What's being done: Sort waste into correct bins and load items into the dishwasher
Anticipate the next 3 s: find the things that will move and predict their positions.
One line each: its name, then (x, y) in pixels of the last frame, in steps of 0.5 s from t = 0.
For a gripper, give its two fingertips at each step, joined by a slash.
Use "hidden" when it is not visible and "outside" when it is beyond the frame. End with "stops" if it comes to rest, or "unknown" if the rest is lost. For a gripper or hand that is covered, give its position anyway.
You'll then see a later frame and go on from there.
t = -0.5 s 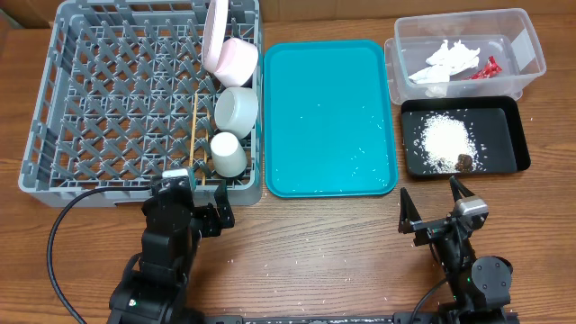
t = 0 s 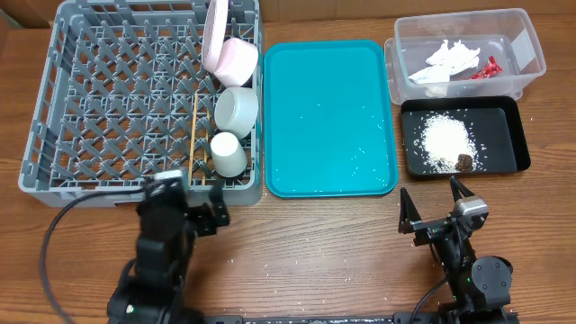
robot's left gripper: (167, 190)/(215, 182) (119, 189)/(168, 173) (134, 199)/(182, 187) (139, 198)/(187, 188) stops

